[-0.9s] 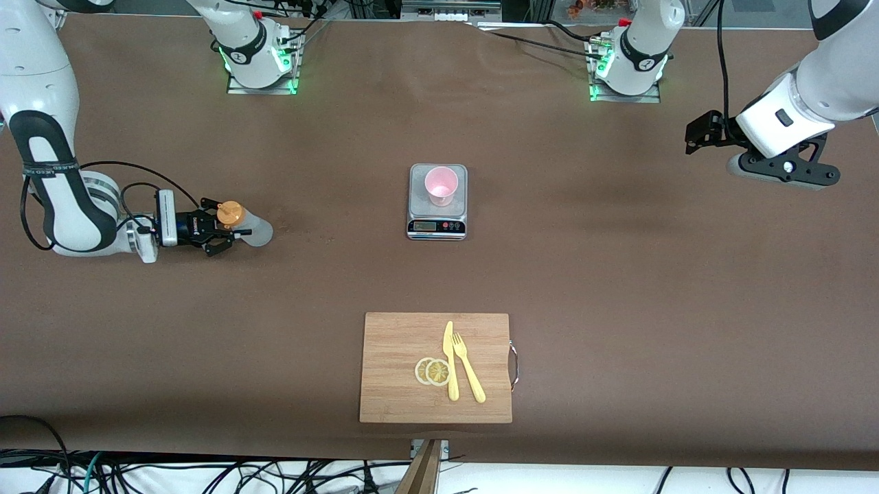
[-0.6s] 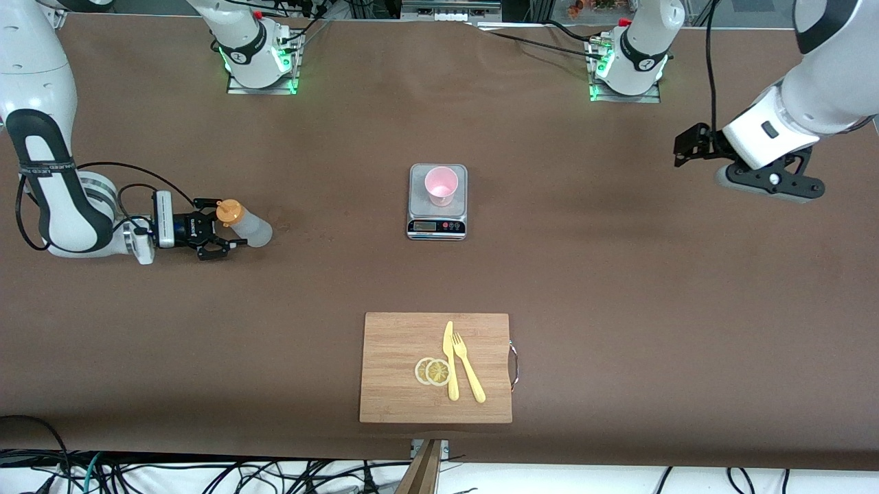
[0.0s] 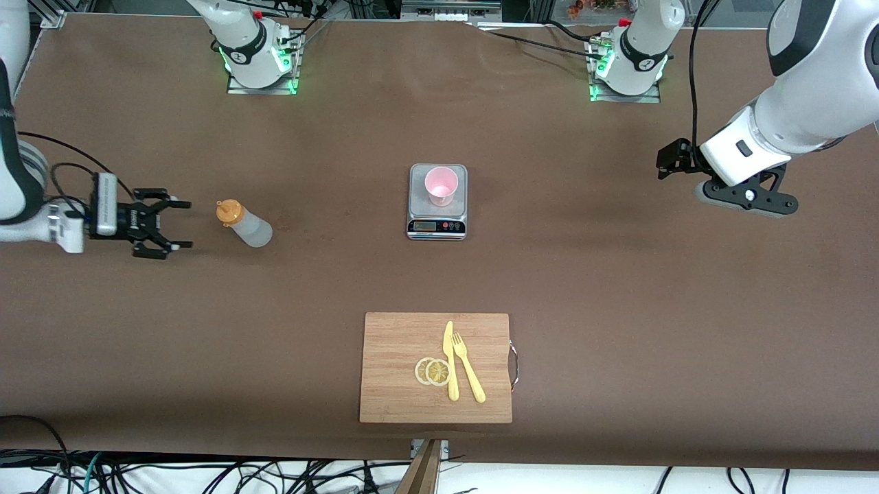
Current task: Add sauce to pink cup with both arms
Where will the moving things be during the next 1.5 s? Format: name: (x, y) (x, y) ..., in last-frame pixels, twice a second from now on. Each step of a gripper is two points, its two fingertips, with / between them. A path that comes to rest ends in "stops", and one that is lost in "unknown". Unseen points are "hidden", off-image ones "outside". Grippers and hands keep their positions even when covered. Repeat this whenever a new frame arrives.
robot's left gripper: (663, 173)/(713, 184) (675, 161)/(729, 166) (676, 152)/(730, 157) (675, 151)/(728, 157)
robot's right gripper: (190, 242)/(189, 206) (106, 218)/(110, 176) (70, 195)/(91, 149) (79, 186)/(122, 151)

